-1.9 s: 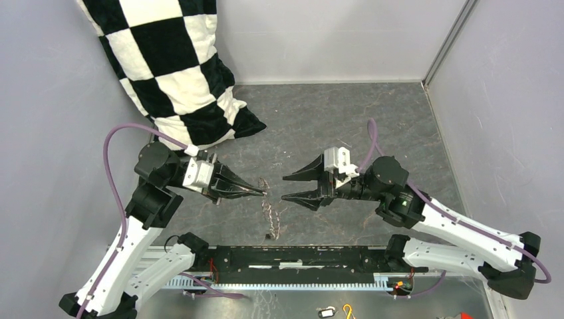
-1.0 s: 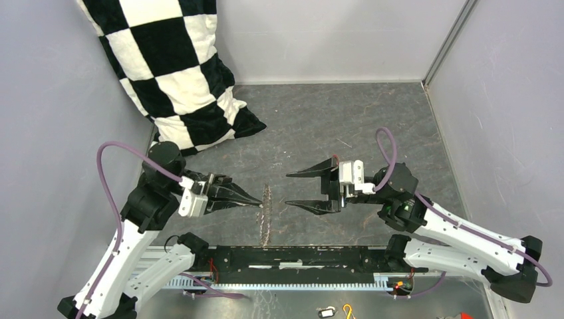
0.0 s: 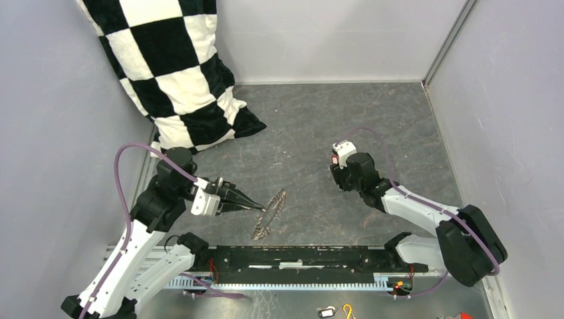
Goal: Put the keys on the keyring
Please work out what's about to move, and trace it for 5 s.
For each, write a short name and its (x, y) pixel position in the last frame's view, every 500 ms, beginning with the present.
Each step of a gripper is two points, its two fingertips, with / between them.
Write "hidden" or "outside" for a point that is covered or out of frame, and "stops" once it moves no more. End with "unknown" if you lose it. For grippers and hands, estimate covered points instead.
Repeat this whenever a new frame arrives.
robot's right gripper: (335, 179)/(346, 173) (334, 166)/(341, 155) (335, 166)/(339, 158) (335, 167)/(338, 159) (332, 169)/(334, 165) (331, 165)/(331, 165) (331, 168)/(334, 159) (330, 167)/(332, 161) (330, 168)/(331, 165) (327, 167)/(327, 167) (328, 149)/(329, 147)

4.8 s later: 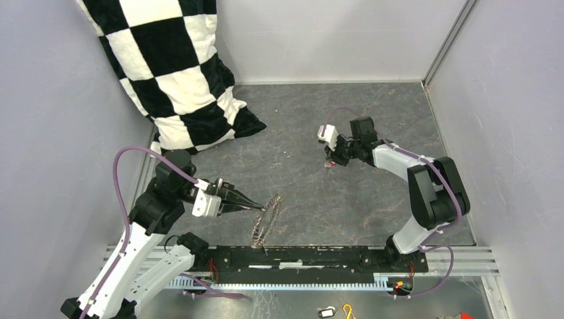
robot's right gripper: (327, 158)/(327, 157) (332, 142)/(341, 134) (319, 134)/(337, 123) (330, 161)/(340, 150) (331, 168)/(335, 161) (329, 166)/(332, 162) (328, 163)/(329, 162) (327, 164)/(327, 164) (329, 158)/(330, 157) stops

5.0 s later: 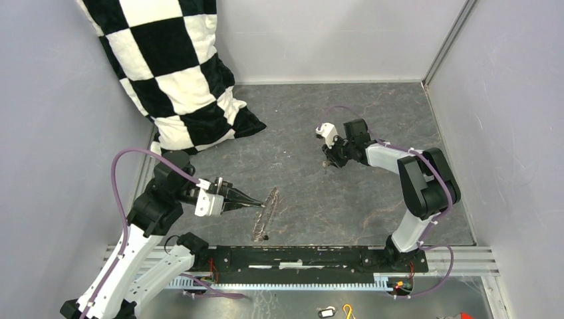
large metal keyring: (266, 214) (266, 212) (268, 217) (269, 217) (270, 215) (268, 217) (265, 212) (263, 206) (264, 199) (263, 206) (267, 200)
key with red tag: (330, 163) (328, 165) (311, 187) (292, 197) (285, 205) (280, 209) (282, 194) (272, 182) (280, 173) (281, 180) (275, 188)
robot's left gripper: (263, 205)/(263, 205) (263, 205)/(263, 205) (265, 206)/(265, 206) (266, 207)/(266, 207) (265, 206)/(265, 206) (264, 207)/(264, 207) (260, 199)/(260, 199) (263, 181)/(263, 181) (260, 191)/(260, 191) stops
robot's right gripper: (327, 162)/(329, 159) (326, 162)/(326, 162) (311, 182)/(311, 182) (289, 197)/(289, 197) (281, 206)/(281, 206) (275, 210)/(275, 210) (284, 193)/(284, 193) (269, 185)/(269, 185) (275, 177)/(275, 177) (273, 190)/(273, 190) (269, 197)/(269, 197)

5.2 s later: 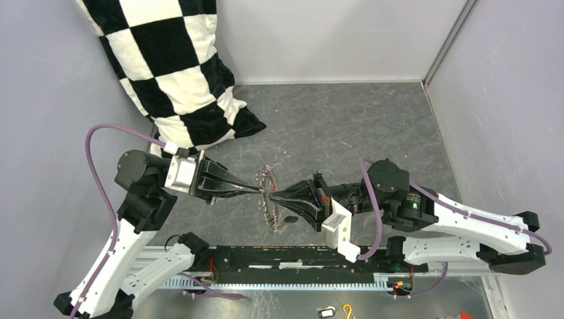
large metal keyring: (269, 198) (260, 208) (263, 203) (264, 203) (266, 203) (263, 205) (262, 211) (261, 219) (263, 214) (265, 204) (264, 208)
robot's left gripper: (262, 189)/(262, 189) (261, 189)/(261, 189) (262, 190)/(262, 190) (262, 190)/(262, 190) (262, 191)/(262, 191) (262, 196)/(262, 196) (261, 202)/(261, 202) (259, 200)/(259, 201) (257, 194)/(256, 204) (256, 189)/(256, 197) (259, 193)/(258, 200)
robot's right gripper: (269, 198)/(269, 198) (269, 194)/(269, 194) (269, 194)/(269, 194) (268, 195)/(268, 195) (267, 196)/(267, 196) (264, 200)/(264, 200) stops

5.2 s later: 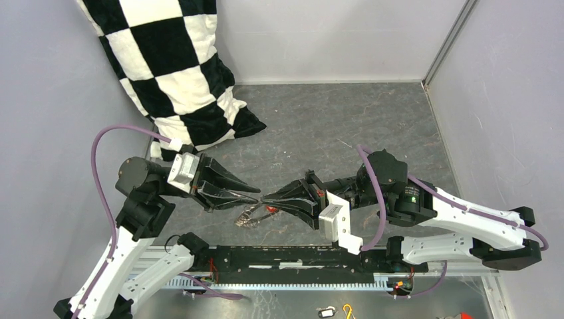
large metal keyring: (263, 210) (261, 213) (262, 222) (261, 217) (263, 212) (265, 209) (266, 206) (268, 204) (269, 203) (269, 199) (268, 193)
key with red tag: (271, 208) (270, 211) (270, 216) (262, 205) (263, 204) (266, 203) (270, 202) (273, 201) hidden (271, 188) (270, 183)
robot's left gripper: (261, 191)/(259, 198) (261, 193)/(258, 203) (262, 188)/(259, 204) (262, 194)/(258, 209) (261, 195)/(257, 211) (258, 191)/(256, 206) (258, 194)/(257, 207) (258, 201)/(256, 210) (252, 186)/(252, 193) (256, 172)/(257, 188) (253, 163)/(255, 177)
robot's right gripper: (261, 200)/(261, 200) (261, 202)/(261, 202) (258, 206)/(258, 206) (254, 207)/(254, 207) (257, 202)/(257, 202) (258, 202)/(258, 202) (259, 201)/(259, 201) (261, 193)/(261, 193) (264, 192)/(264, 192) (264, 185)/(264, 185) (258, 168)/(258, 168)

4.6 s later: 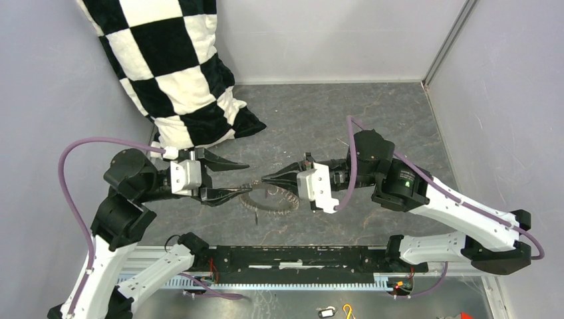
large metal keyring: (269, 197) (267, 191) (266, 185) (265, 188) (261, 188) (260, 185) (262, 186) (259, 185) (263, 184) (267, 179) (271, 179)
key with red tag: (271, 188) (269, 182) (267, 176) (266, 177) (265, 179) (268, 178) (270, 177) (269, 176) (271, 174) (268, 170) (269, 169)
robot's left gripper: (251, 167)/(253, 187) (255, 163)/(257, 176) (255, 165)/(258, 177) (258, 165)/(260, 176) (259, 172)/(259, 173) (258, 172)/(258, 172) (254, 171)/(254, 171) (253, 173)/(253, 173) (250, 171)/(252, 179) (255, 161)/(258, 171) (254, 163)/(256, 171)
robot's right gripper: (262, 178)/(262, 178) (258, 168)/(258, 168) (257, 167)/(257, 167) (255, 167)/(255, 167) (255, 169)/(255, 169) (258, 167)/(258, 167) (262, 165)/(262, 165) stops

